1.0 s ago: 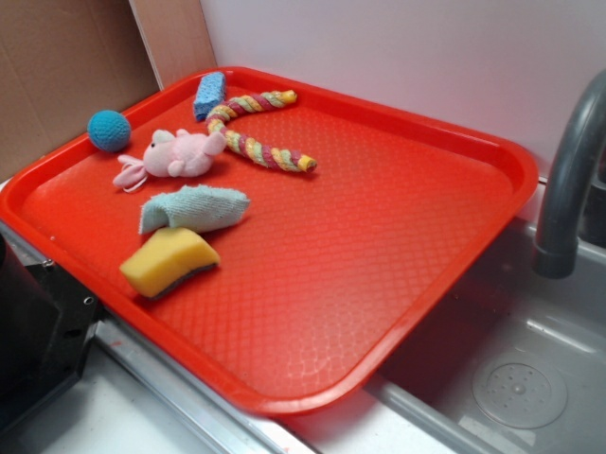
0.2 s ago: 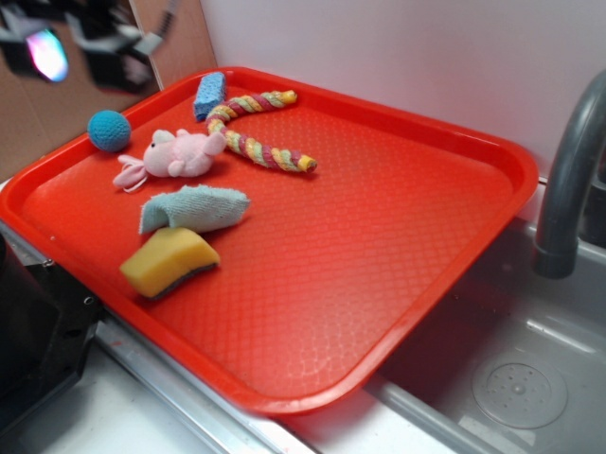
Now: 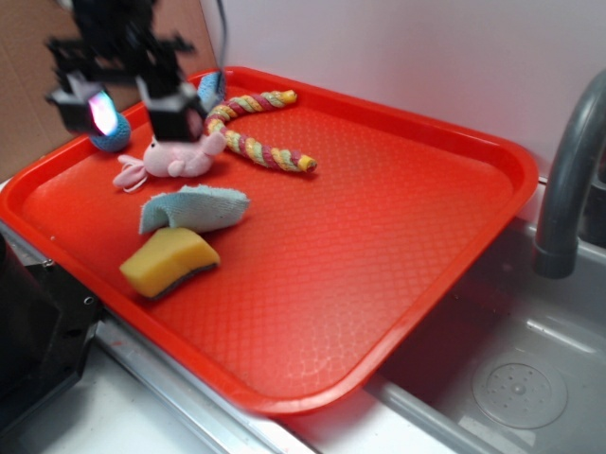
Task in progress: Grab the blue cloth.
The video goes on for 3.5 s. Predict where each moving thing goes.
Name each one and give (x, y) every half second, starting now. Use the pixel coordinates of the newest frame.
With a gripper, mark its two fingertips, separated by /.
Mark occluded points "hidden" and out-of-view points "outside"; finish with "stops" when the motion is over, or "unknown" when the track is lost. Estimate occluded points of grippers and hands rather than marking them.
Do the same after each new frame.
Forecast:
light blue cloth: (193, 209) (188, 210) (180, 208) (187, 211) (187, 211) (187, 211) (181, 209) (169, 206)
yellow sponge: (169, 262) (168, 262) (158, 259) (162, 264) (162, 264) (162, 264) (157, 263) (147, 261)
robot's right gripper: (110, 137)/(181, 143) (190, 227)/(243, 239) (193, 230)/(222, 238) (198, 172)/(212, 176) (158, 142)/(189, 147) (153, 195)/(208, 206) (175, 230)/(222, 244) (174, 222)/(193, 230)

